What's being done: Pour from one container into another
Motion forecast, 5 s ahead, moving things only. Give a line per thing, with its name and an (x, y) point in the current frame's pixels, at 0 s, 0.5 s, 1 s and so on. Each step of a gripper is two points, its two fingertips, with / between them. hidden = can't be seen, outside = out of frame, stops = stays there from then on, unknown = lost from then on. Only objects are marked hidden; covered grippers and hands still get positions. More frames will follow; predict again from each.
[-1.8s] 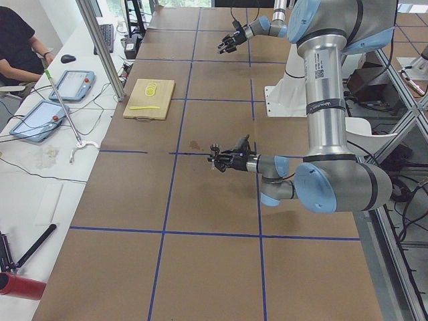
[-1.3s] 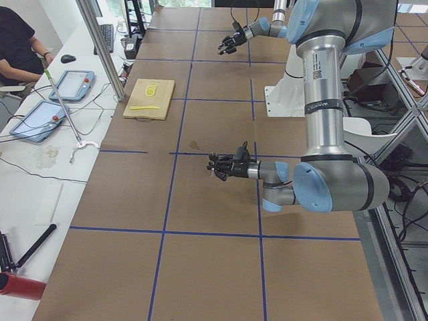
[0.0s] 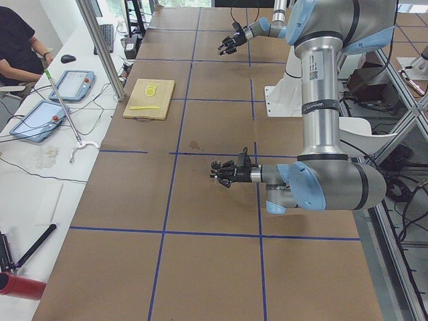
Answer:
robot's left gripper: (210, 175)/(211, 172) (212, 175)/(213, 172) (213, 175)/(214, 171) (214, 175)/(215, 171) (214, 175)/(215, 171) (214, 179)/(218, 165) (217, 177)/(222, 162) (220, 176)/(226, 161) (224, 180)/(231, 165) (230, 186)/(237, 171) (233, 201)/(241, 186)

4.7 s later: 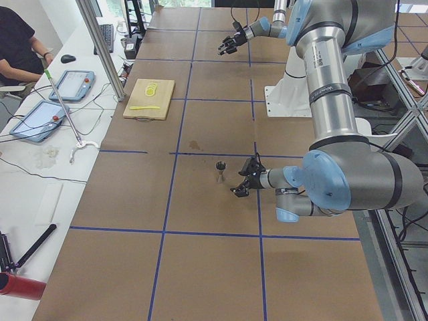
robot's left gripper: (232, 191)/(240, 176) (232, 211)/(239, 195) (201, 211)/(210, 196) (165, 206)/(176, 191) (158, 211)/(167, 191) (167, 208)/(176, 188) (177, 205)/(185, 184) stops

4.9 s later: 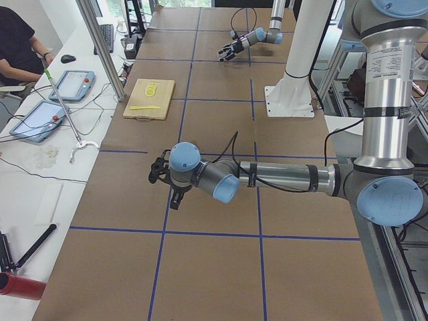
robot's left gripper: (177, 204)/(185, 183) (177, 204)/(185, 183) (178, 203)/(186, 182) (178, 203)/(186, 182) (176, 206)/(184, 185) (171, 215)/(180, 194) (177, 228)/(186, 207) (191, 222)/(198, 199) (198, 218)/(203, 195) (205, 225)/(209, 202) (202, 225)/(207, 202)
robot's right gripper: (220, 61)/(218, 55) (220, 61)/(218, 54) (224, 59)/(222, 53) (231, 56)/(228, 51) (237, 51)/(234, 46) (230, 42)/(228, 37) (221, 29)/(219, 23) (219, 14)/(217, 9) (222, 11)/(221, 6) stops

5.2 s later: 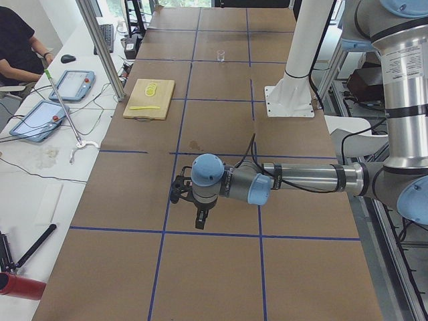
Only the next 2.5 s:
robot's left gripper: (201, 223)/(207, 200) (204, 224)/(210, 200) (207, 231)/(211, 207) (210, 238)/(214, 214) (208, 238)/(212, 214) (206, 237)/(211, 213)

